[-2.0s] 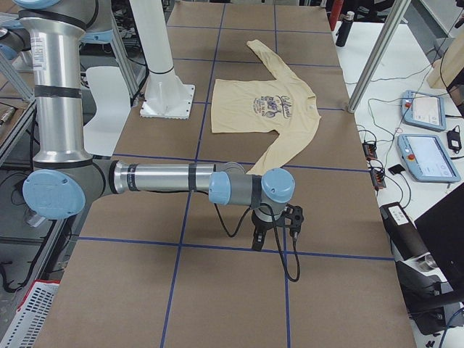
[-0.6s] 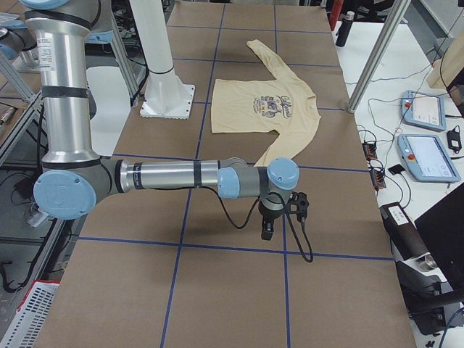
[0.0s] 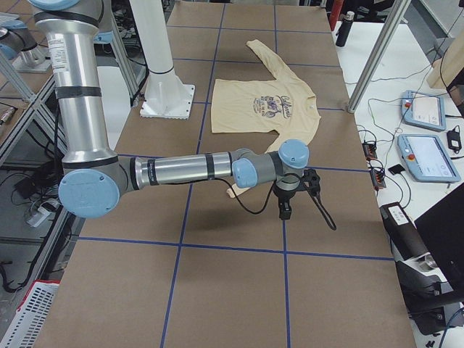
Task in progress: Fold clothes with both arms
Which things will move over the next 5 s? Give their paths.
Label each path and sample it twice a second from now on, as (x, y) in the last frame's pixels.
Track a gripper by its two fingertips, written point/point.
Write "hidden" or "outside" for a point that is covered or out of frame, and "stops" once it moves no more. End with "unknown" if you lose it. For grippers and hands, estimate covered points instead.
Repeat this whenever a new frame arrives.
robot's right gripper: (278, 194)/(282, 216) (276, 182)/(281, 202) (265, 172)/(266, 191) (250, 174)/(250, 193) (240, 180)/(241, 198) (237, 181)/(238, 198) (236, 182)/(236, 197) (234, 186)/(234, 199) (233, 187)/(233, 200) (233, 189)/(234, 196) (236, 185)/(236, 185)

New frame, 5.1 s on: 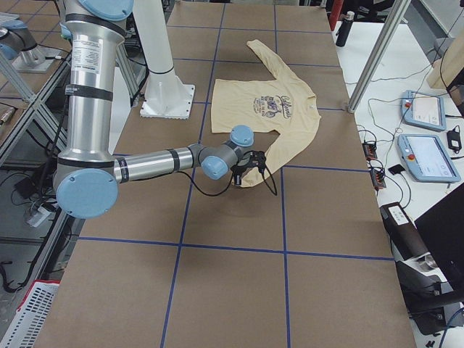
yellow long-sleeve printed shirt: (269, 112) (269, 109) (269, 106) (268, 103) stops
robot's left gripper: outside/(278, 1) outside/(278, 1) outside/(278, 2) outside/(278, 3) (283, 0)/(279, 5) (284, 1)/(280, 6) (286, 2)/(282, 7) (287, 4)/(284, 9) stops
robot's right gripper: (237, 181)/(237, 182) (252, 149)/(252, 150) (274, 107)/(274, 108) (295, 71)/(295, 72) (297, 51)/(297, 51) (293, 60)/(293, 60) (296, 62)/(296, 62) (290, 62)/(290, 63) (287, 61)/(289, 67) (285, 56)/(290, 68) (283, 56)/(286, 67)

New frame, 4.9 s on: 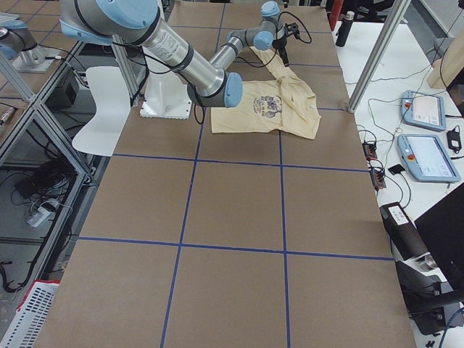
robot's left gripper: (287, 4)/(286, 9) (276, 16)/(276, 21) (262, 27)/(262, 33) (256, 34)/(257, 40) (255, 37)/(256, 42) (255, 39)/(256, 45) (256, 42)/(256, 43) (255, 42)/(255, 42) (256, 39)/(256, 39) (276, 29)/(276, 29) (287, 28)/(287, 28)
robot's right gripper: (283, 55)/(287, 67) (282, 68)/(284, 80) (273, 92)/(276, 103) (264, 105)/(267, 116) (261, 107)/(264, 118) (260, 108)/(264, 119) (260, 108)/(264, 119) (260, 109)/(263, 120) (252, 117)/(255, 129) (246, 127)/(248, 140) (244, 143)/(248, 157)

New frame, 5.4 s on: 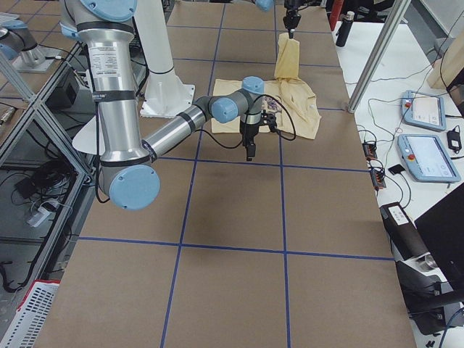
robot's left gripper: (290, 40)/(290, 40) (292, 62)/(292, 62) (291, 84)/(291, 84) (283, 104)/(283, 104) (278, 109)/(282, 110) (276, 107)/(283, 108) (271, 93)/(277, 95) (261, 70)/(264, 74) (256, 59)/(259, 62) (254, 56)/(258, 59) (255, 56)/(258, 58)
robot's right gripper: (245, 146)/(249, 160) (246, 146)/(249, 161) (246, 148)/(250, 162) (247, 147)/(251, 161) (247, 145)/(250, 160) (248, 141)/(251, 155) (249, 131)/(252, 146) (237, 120)/(236, 135) (224, 118)/(222, 132) (218, 120)/(217, 132) (217, 123)/(216, 135)

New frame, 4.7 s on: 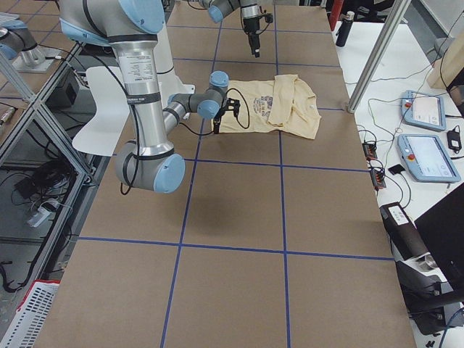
robot's left gripper: (255, 56)/(258, 59) (255, 56)/(258, 58) (255, 55)/(258, 58) (255, 55)/(258, 58) (255, 55)/(258, 57) (255, 54)/(258, 57) (250, 55)/(253, 59) (233, 66)/(236, 71) (222, 75)/(224, 80) (220, 78)/(222, 84) (219, 80)/(221, 85)
robot's right gripper: (217, 121)/(216, 133) (216, 124)/(215, 135) (215, 125)/(214, 135) (214, 126)/(213, 135) (213, 129)/(213, 133) (212, 128)/(212, 129) (214, 123)/(214, 123) (216, 118)/(216, 118) stops

